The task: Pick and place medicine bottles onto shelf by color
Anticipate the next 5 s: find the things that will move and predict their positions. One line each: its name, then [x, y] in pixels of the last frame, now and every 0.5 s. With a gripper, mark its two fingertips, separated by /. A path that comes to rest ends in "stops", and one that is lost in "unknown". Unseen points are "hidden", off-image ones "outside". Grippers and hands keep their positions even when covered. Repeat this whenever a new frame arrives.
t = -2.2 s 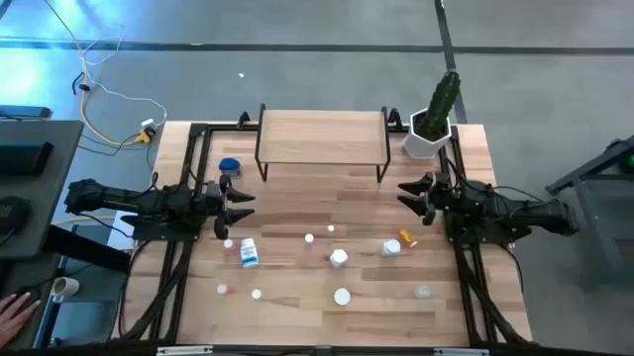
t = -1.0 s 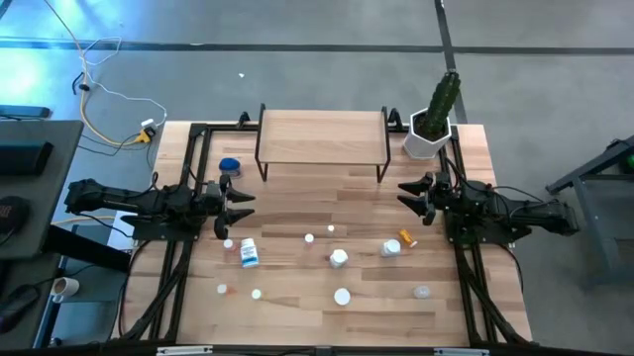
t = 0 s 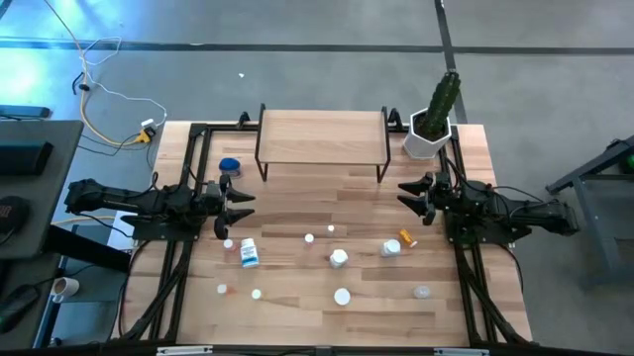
robot's right gripper: [396, 196]/[397, 186] [396, 196]/[397, 186] [397, 195]/[397, 186] [401, 198]/[400, 188] [406, 191]/[408, 180] [398, 211]/[399, 197] [398, 232]/[398, 216] [394, 249]/[393, 233] [392, 254]/[391, 238] [392, 253]/[391, 243] [377, 249]/[380, 239]

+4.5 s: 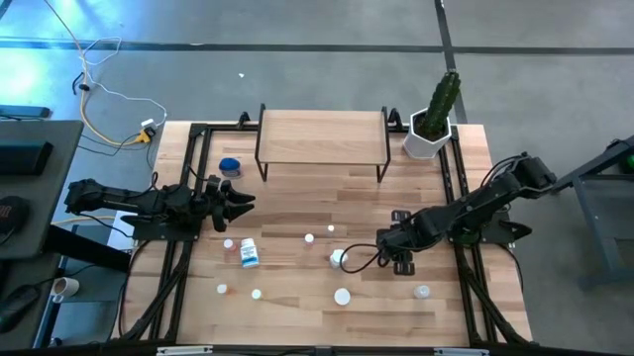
white medicine bottle with blue label: hidden hidden hidden [351, 166] [364, 117] [373, 103] [369, 112] [369, 118] stops
robot's left gripper: [255, 200]/[255, 207] [255, 200]/[255, 207] [253, 188]/[255, 196] [252, 186]/[254, 192] stops
robot's right gripper: [392, 253]/[392, 243] [375, 247]/[378, 237] [356, 212]/[361, 203] [354, 165]/[360, 156] [368, 119]/[373, 109] [375, 109]/[379, 98] [373, 116]/[375, 106] [371, 123]/[373, 113] stops

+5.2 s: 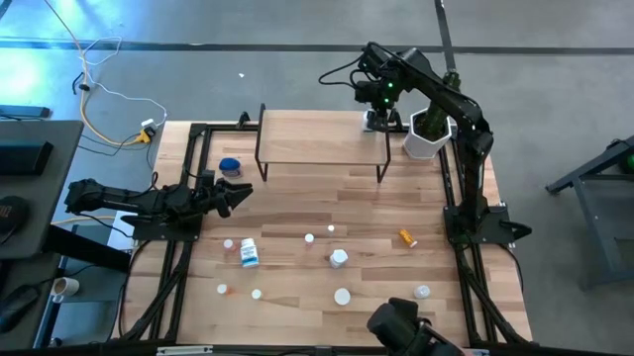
robot's left gripper: [252, 186]/[254, 191] [248, 176]/[249, 185] [227, 154]/[232, 165] [212, 139]/[222, 154] [217, 150]/[228, 167] [224, 151]/[234, 167] [220, 151]/[228, 166] [227, 154]/[230, 170] [226, 155]/[230, 171] [227, 160]/[231, 174] [226, 163]/[229, 172]
robot's right gripper: [370, 123]/[372, 112] [370, 119]/[373, 107] [364, 109]/[368, 96] [361, 83]/[369, 71] [364, 78]/[372, 66] [366, 83]/[374, 72] stops

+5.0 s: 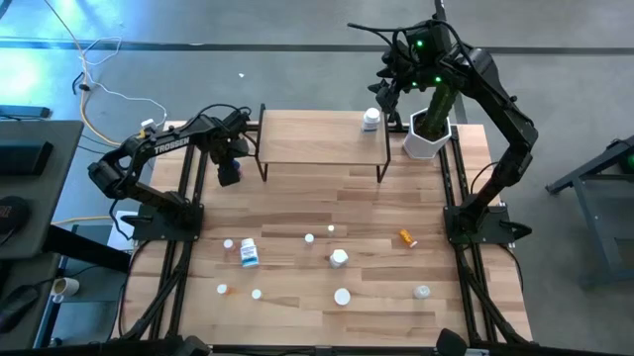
jar with blue lid: [231, 169] [232, 139] [232, 108] [238, 81] [263, 84] [277, 108] [281, 120] [281, 122] [280, 123] [280, 123] hidden
robot's left gripper: [226, 163]/[229, 172] [219, 154]/[223, 163] [218, 110]/[224, 121] [227, 72]/[235, 83] [261, 81]/[266, 92] [274, 106]/[277, 116] [275, 115]/[277, 125] [275, 115]/[277, 126] [279, 112]/[282, 126] [282, 101]/[286, 116] [288, 120]/[291, 133]
robot's right gripper: [368, 88]/[376, 76] [368, 88]/[376, 77] [369, 88]/[376, 77] [369, 88]/[377, 77] [369, 88]/[377, 76] [369, 88]/[377, 76] [369, 89]/[377, 77] [371, 92]/[378, 79] [371, 92]/[378, 80] [371, 92]/[378, 80] [368, 112]/[374, 101]

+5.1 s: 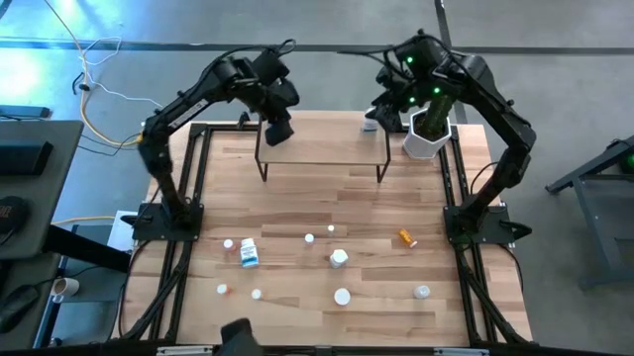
robot's left gripper: [289, 121]/[292, 134] [283, 140]/[285, 155] [270, 157]/[271, 172] [259, 152]/[260, 167] [254, 148]/[256, 164] [252, 151]/[253, 167] [252, 151]/[253, 167] [252, 151]/[253, 167] stops
robot's right gripper: [364, 117]/[370, 107] [353, 137]/[361, 128] [335, 175]/[343, 165] [327, 202]/[336, 192] [324, 224]/[334, 214] [325, 232]/[335, 222] [327, 231]/[334, 224] [328, 231]/[334, 226] [331, 230]/[334, 227] [335, 225]/[337, 221] [340, 195]/[343, 192]

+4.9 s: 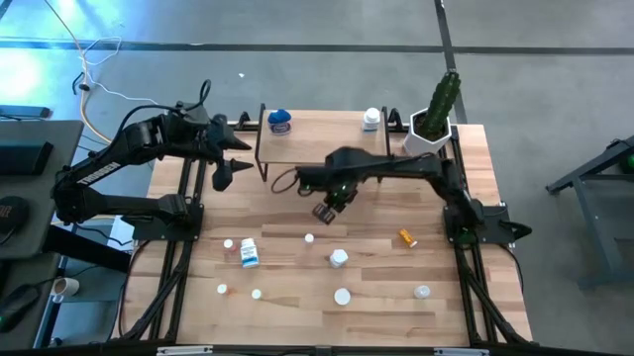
small clear bottle with white cap: hidden hidden [325, 151] [315, 152] [305, 152] [301, 152] [300, 151] [300, 152] [305, 156] [309, 155] [310, 147]
robot's left gripper: [251, 149]/[253, 164] [249, 143]/[253, 158] [267, 134]/[271, 149] [287, 143]/[290, 159] [300, 146]/[304, 163] [301, 147]/[303, 155] [300, 146]/[302, 153] [301, 150]/[303, 155] [305, 160]/[306, 165] [308, 167]/[307, 171] [312, 156]/[312, 160]
robot's right gripper: [338, 203]/[341, 200] [347, 165]/[350, 163] [332, 148]/[334, 146] [312, 148]/[315, 146] [310, 149]/[313, 148] [308, 149]/[311, 147] [307, 150]/[309, 148] [306, 150]/[309, 148] [310, 146]/[315, 140] [320, 141]/[318, 130] [323, 145]/[315, 132]

